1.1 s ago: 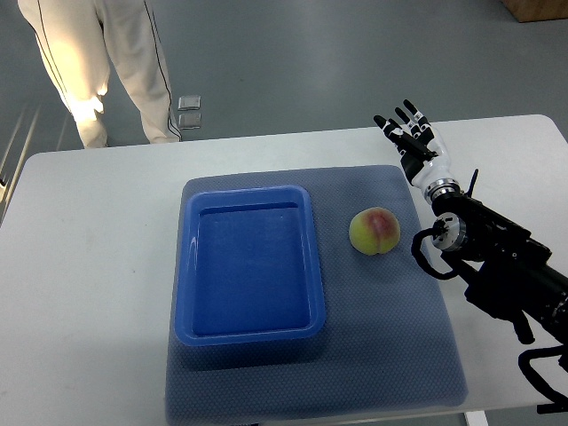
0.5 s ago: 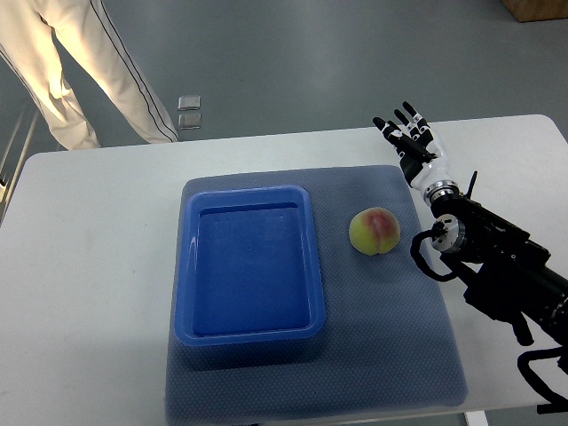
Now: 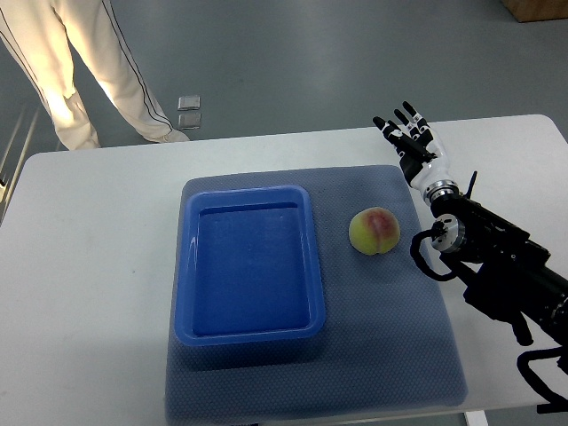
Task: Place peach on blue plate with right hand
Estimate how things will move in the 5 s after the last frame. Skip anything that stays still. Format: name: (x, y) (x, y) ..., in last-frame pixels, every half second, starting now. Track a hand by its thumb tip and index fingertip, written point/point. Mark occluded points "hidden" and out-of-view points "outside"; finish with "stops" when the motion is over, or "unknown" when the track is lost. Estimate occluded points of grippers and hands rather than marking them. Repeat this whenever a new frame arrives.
yellow-red peach: (375, 231) (375, 231) (375, 231) (375, 231) (375, 231) (375, 231) (375, 231) (375, 231) (375, 231) (375, 233) (339, 192)
right robot hand: (389, 133)/(375, 120) (387, 132)/(373, 119) (385, 132)/(371, 118) (373, 144)/(356, 113) (357, 167)/(335, 106) (377, 198)/(337, 147) (406, 229)/(345, 201) (403, 246)/(343, 216) (396, 250)/(338, 219) (389, 256)/(346, 233) (353, 216)/(309, 193)

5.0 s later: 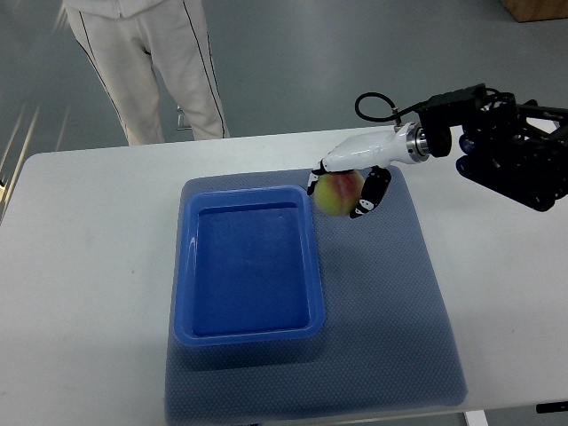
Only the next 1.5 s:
yellow-red peach: (339, 192) (258, 231) (257, 234) (257, 236)
right robot hand: (352, 216)/(309, 193) (274, 254)/(228, 233) (285, 225)/(248, 184) (297, 196)/(268, 135)

